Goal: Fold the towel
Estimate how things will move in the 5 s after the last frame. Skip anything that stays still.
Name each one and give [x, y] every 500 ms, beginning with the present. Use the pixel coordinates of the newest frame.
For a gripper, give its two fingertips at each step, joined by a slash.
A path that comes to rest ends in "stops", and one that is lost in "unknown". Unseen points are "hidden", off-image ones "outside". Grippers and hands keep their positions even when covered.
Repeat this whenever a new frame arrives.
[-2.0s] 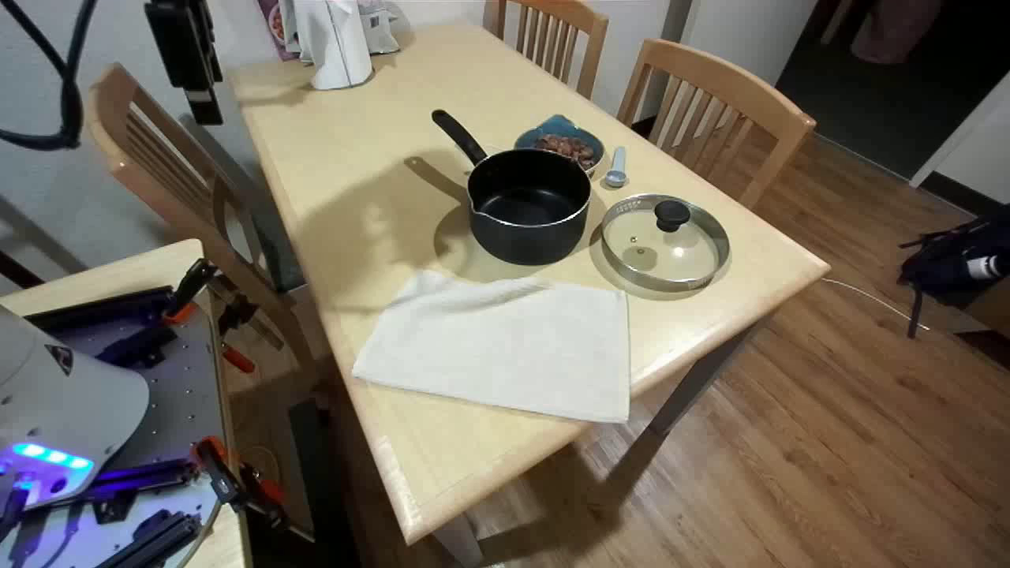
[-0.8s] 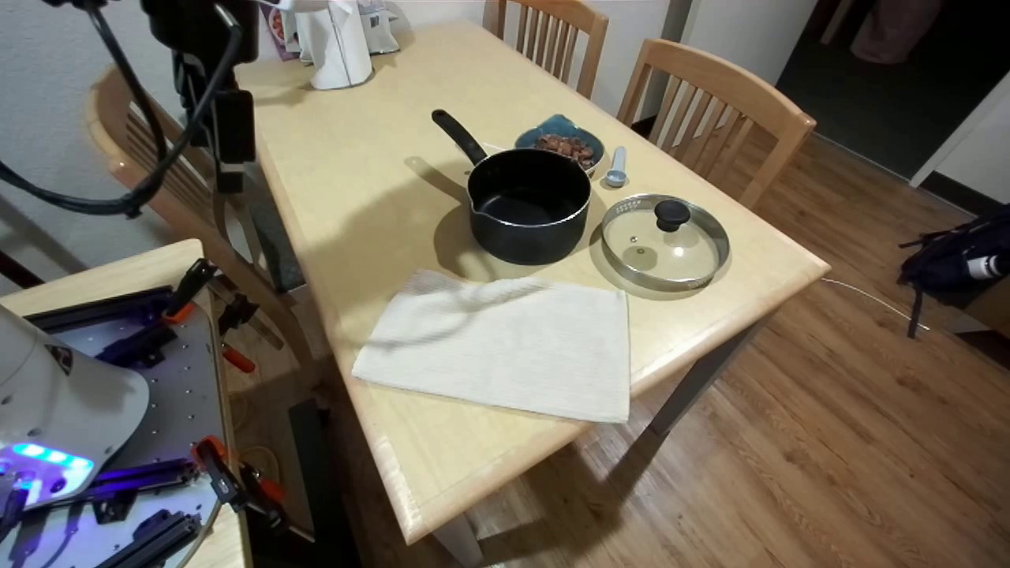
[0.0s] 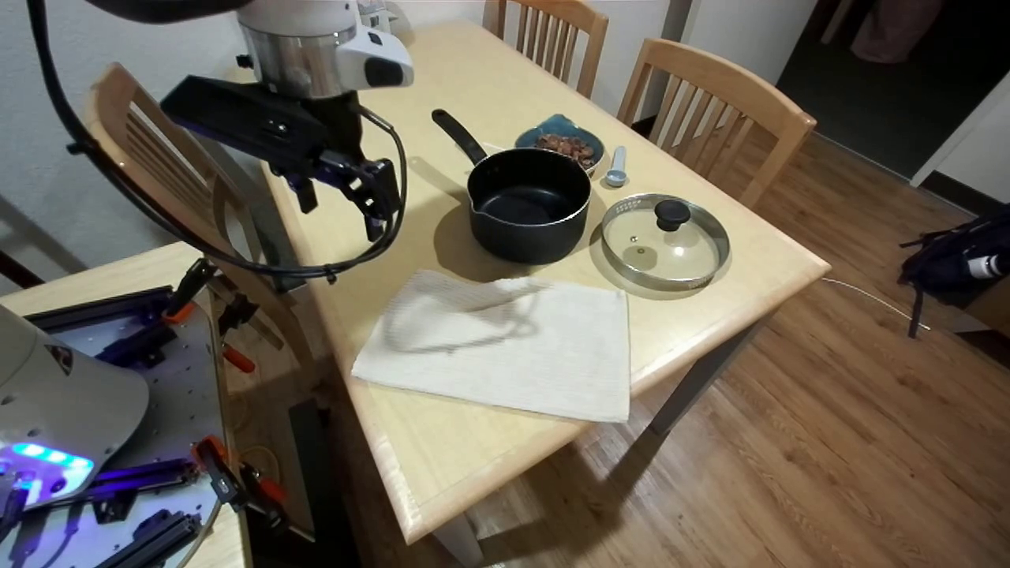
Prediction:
gripper: [373, 237]/[313, 212] [395, 242]/[332, 225] [412, 286]/[351, 272] [439, 310]/[381, 297] [429, 303]/[374, 295] [439, 299]/[384, 294] [437, 288]/[384, 286] [451, 281]/[399, 294] [442, 280]/[392, 296] [441, 269]/[398, 295] [421, 252]/[380, 281]

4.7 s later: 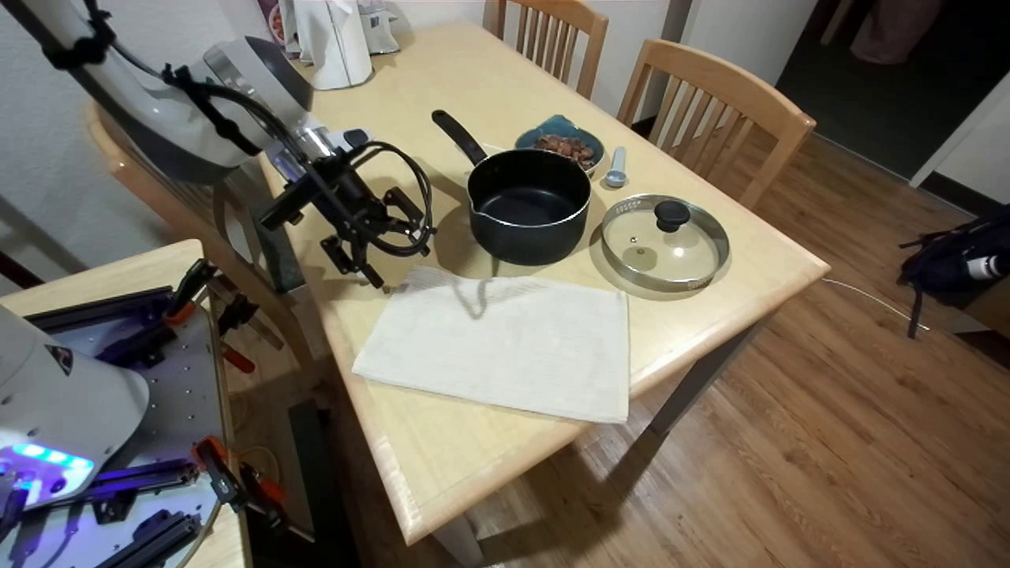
white towel: [500, 344] [500, 344] [500, 344] [500, 344] [499, 342] [498, 338] [496, 323] [490, 304] [486, 302] [485, 310] [479, 313]
gripper: [427, 255]/[385, 284] [423, 260]/[381, 287] [426, 282]/[381, 306] [420, 294]/[383, 312] [405, 313]/[390, 320] [401, 315]/[396, 317] [412, 270]/[407, 271] [419, 219]/[413, 221] [413, 222]/[407, 222] [385, 283]/[379, 284] [378, 293]/[372, 294]

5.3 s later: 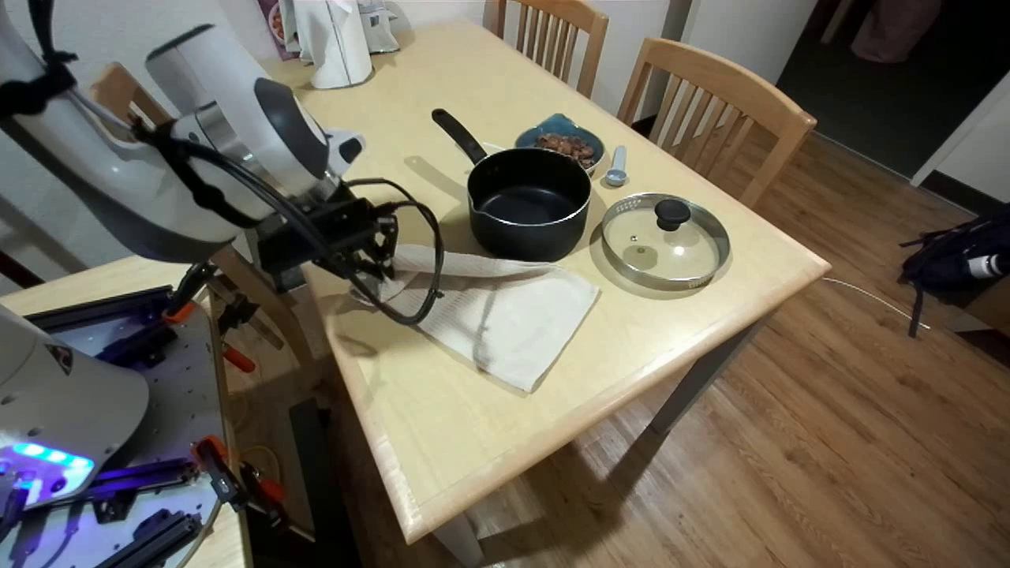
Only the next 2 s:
white towel: [481, 308] [469, 274] [469, 270] [477, 251] [479, 281]
gripper: [390, 277]/[384, 279] [419, 175]/[414, 179] [421, 173]/[415, 176] [441, 139]/[433, 142] [445, 112]/[444, 112]

